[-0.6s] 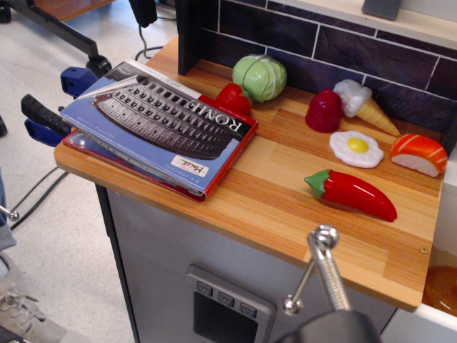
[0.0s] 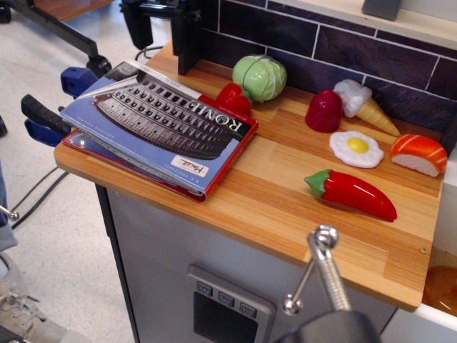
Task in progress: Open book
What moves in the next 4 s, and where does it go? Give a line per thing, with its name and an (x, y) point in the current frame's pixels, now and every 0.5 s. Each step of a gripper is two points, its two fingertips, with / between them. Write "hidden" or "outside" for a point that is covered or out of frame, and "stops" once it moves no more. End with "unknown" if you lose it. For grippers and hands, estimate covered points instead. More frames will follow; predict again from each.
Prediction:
blue and red Rome book: (160, 130) (160, 130) (160, 130) (160, 130) (160, 131) (161, 125) (165, 116) (198, 125) (218, 130)
black robot gripper: (143, 47)/(180, 55) (127, 54)/(163, 63) (111, 60)/(146, 71) (110, 69)/(146, 80) (109, 79)/(146, 89) (120, 59)/(157, 70) (146, 31)/(186, 38) (243, 37)/(291, 24) (301, 41)/(353, 15)

